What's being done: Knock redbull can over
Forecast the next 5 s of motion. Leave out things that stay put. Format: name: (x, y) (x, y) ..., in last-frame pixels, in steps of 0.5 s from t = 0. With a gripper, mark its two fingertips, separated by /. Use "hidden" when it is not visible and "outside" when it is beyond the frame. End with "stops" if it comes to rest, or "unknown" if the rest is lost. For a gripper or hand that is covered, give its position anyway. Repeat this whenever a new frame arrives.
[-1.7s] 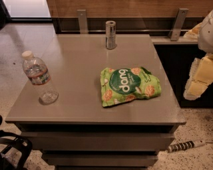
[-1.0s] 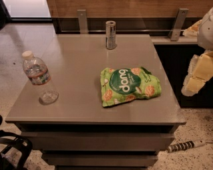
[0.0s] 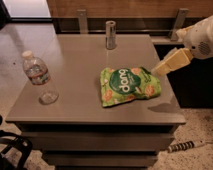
robot gripper with yellow fingers: (153, 73)/(177, 33) (144, 62)/(172, 29) (136, 56)/(164, 27) (128, 51)/(154, 26) (119, 46)/(143, 25) (113, 45)/(135, 24) (108, 44)/(129, 24) (104, 43)/(125, 26) (100, 44)/(122, 30) (98, 42)/(120, 28) (98, 40)/(114, 28)

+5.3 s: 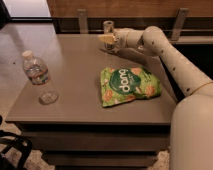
silver Red Bull can: (109, 35) (107, 36) (107, 36) (107, 35) (108, 31) (112, 32) (117, 34) (118, 37) (116, 41) (114, 46) (113, 47)
robot gripper with yellow fingers: (99, 38)/(110, 30) (100, 37)/(104, 32) (100, 37)/(103, 32) (100, 36)/(103, 31) (101, 33)/(103, 29) (105, 35)/(107, 31) (110, 38)/(112, 33) (112, 42)/(114, 37) (111, 47)/(113, 42) (108, 51)/(111, 46) (107, 53)/(110, 48)

